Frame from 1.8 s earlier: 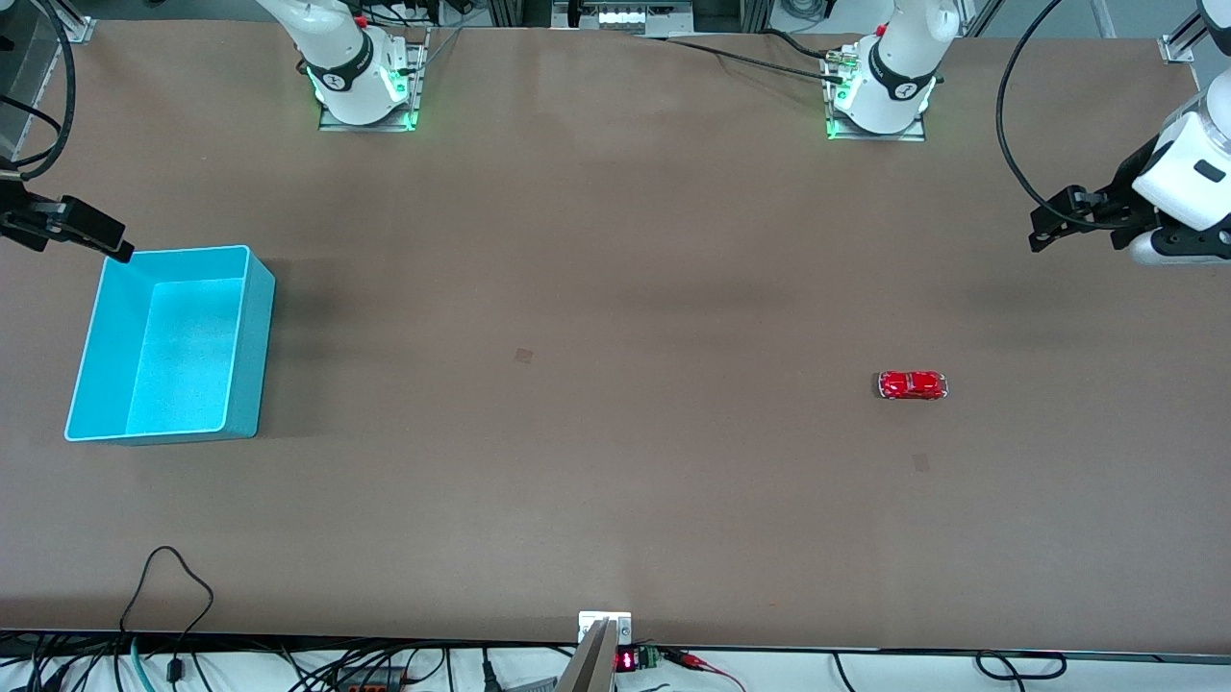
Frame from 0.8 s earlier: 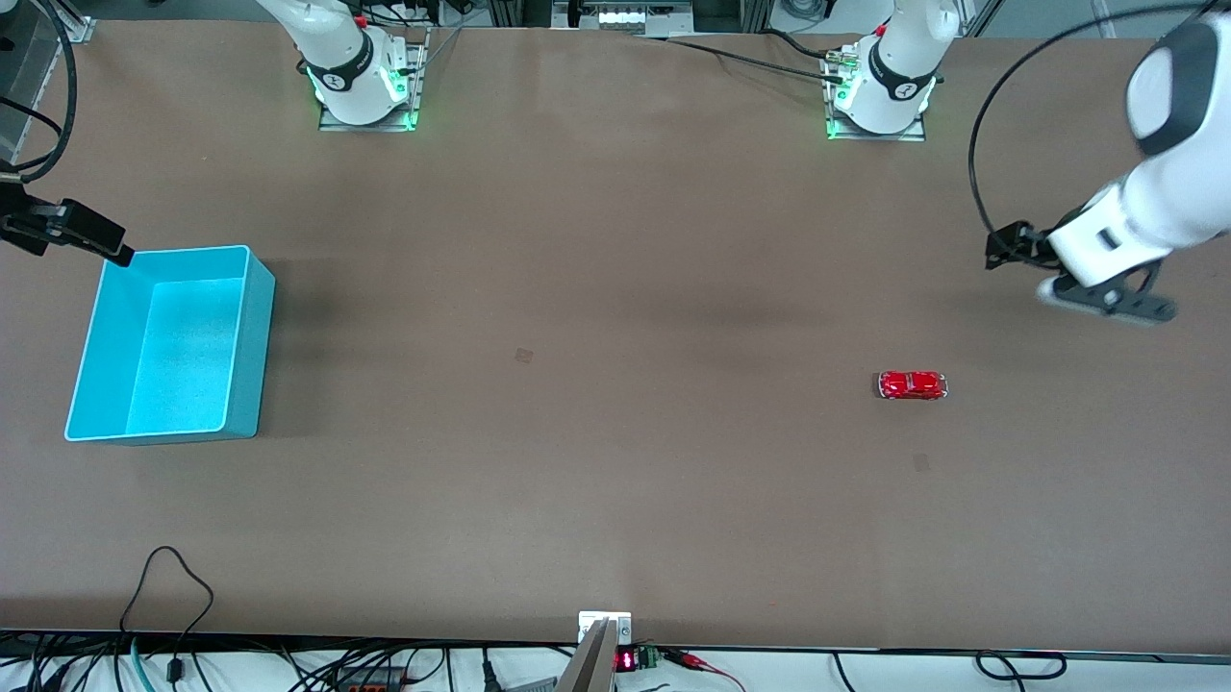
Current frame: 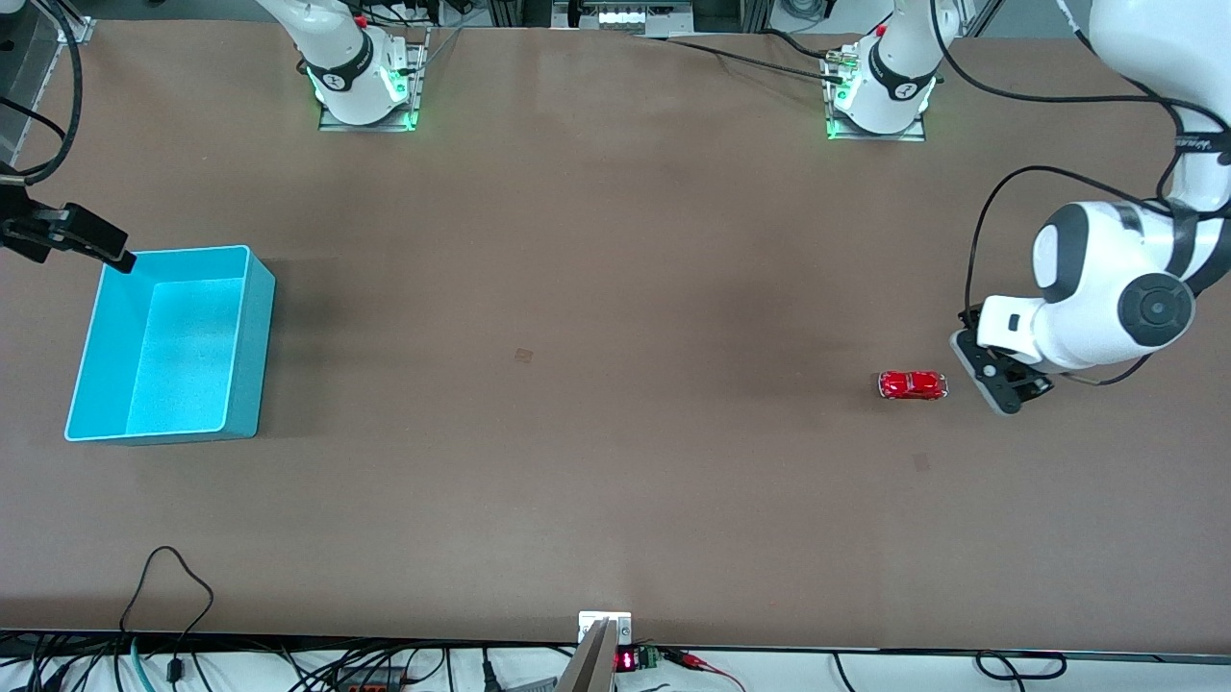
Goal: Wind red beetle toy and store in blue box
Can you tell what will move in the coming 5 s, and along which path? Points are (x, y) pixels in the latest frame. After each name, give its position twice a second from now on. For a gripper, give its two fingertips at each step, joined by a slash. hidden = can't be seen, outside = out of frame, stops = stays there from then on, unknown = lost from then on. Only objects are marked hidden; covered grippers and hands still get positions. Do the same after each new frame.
red beetle toy car: (912, 384) (912, 384) (912, 384) (912, 384) (912, 385) (912, 386) (912, 386) (913, 386) (926, 386) (952, 384) (979, 381)
robot's left gripper: (963, 334)/(995, 381) (940, 353)/(955, 404) (930, 367)/(938, 418) (920, 361)/(927, 406) (920, 369)/(925, 401) (920, 373)/(924, 398) (920, 374)/(924, 397) (921, 374)/(924, 397) (928, 374)/(931, 396) (964, 372)/(967, 395) (1006, 364)/(1011, 392)
robot's right gripper: (49, 256)/(127, 265) (69, 267)/(144, 276) (68, 268)/(142, 278) (73, 270)/(147, 279) stops

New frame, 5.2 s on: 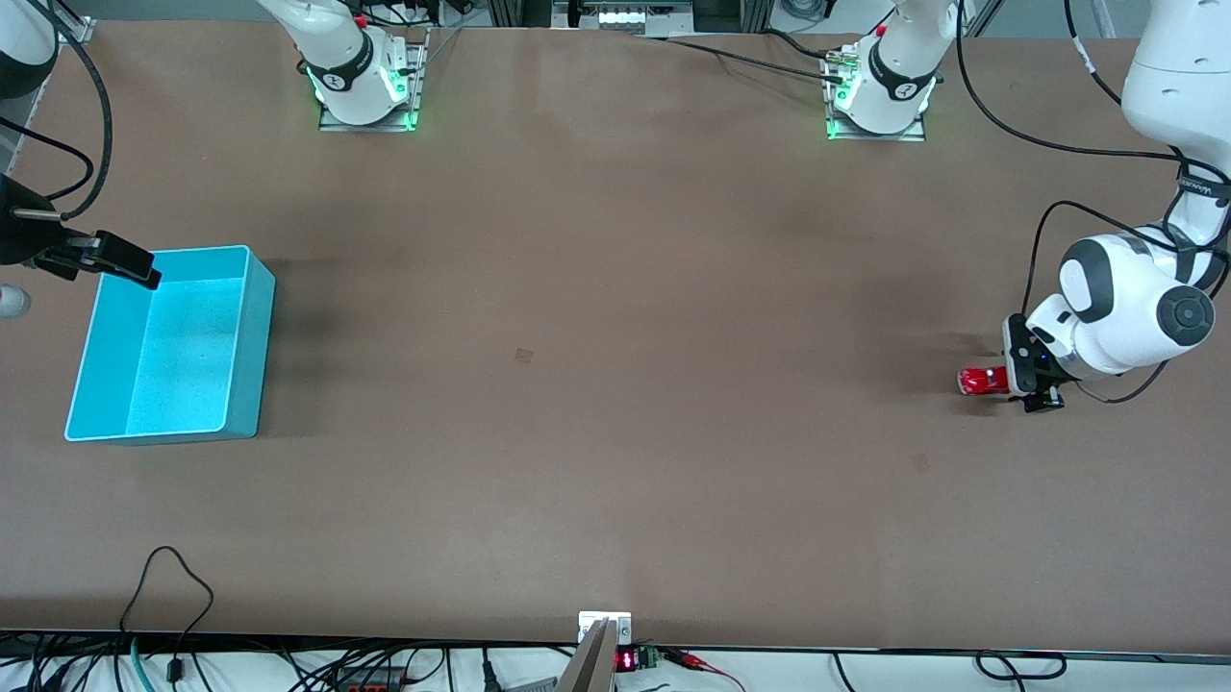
red beetle toy car: (991, 381) (848, 387) (662, 394) (438, 400) (311, 404) (296, 404) stops
robot's left gripper: (1007, 357)/(1013, 398) (1026, 354)/(1031, 408) (987, 358)/(996, 414) (958, 364)/(997, 414) (980, 385)/(1043, 399) (1061, 358)/(1132, 359) (1067, 320)/(1140, 317) (1076, 287)/(1150, 283) (1059, 272)/(1130, 268) stops
robot's right gripper: (79, 273)/(153, 281) (79, 273)/(153, 281) (79, 273)/(153, 282) (83, 276)/(157, 284) (86, 277)/(158, 285) (92, 279)/(165, 286) (153, 296)/(222, 299) (205, 317)/(270, 312) (252, 352)/(305, 324) (267, 382)/(291, 332) (274, 412)/(290, 362)

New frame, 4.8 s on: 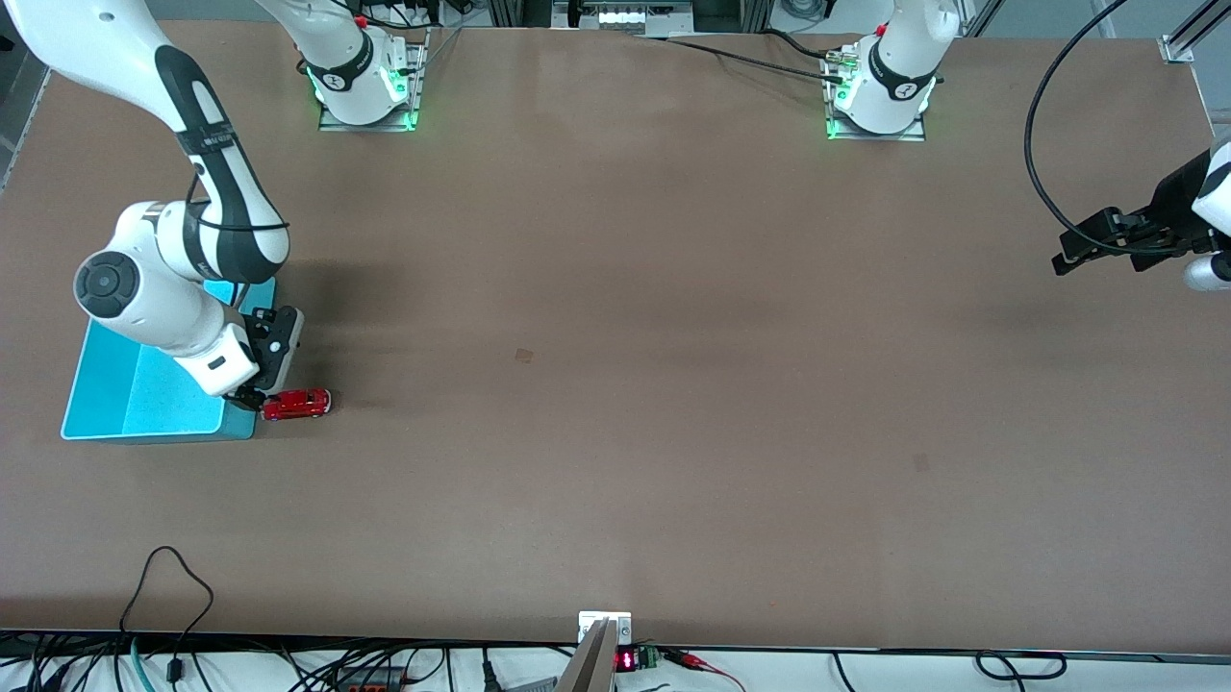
red beetle toy car: (296, 404) (296, 404) (294, 407) (291, 411) (253, 394) (205, 373) (164, 351) (175, 338) (191, 340) stops
robot's right gripper: (274, 397)/(291, 347) (275, 429)/(291, 378) (287, 430)/(301, 383) (291, 420)/(298, 398) (278, 419)/(292, 398) (232, 408)/(255, 390) (142, 360)/(169, 353) (159, 350)/(182, 349) (177, 346)/(199, 345) (140, 356)/(192, 355) (70, 361)/(134, 356)

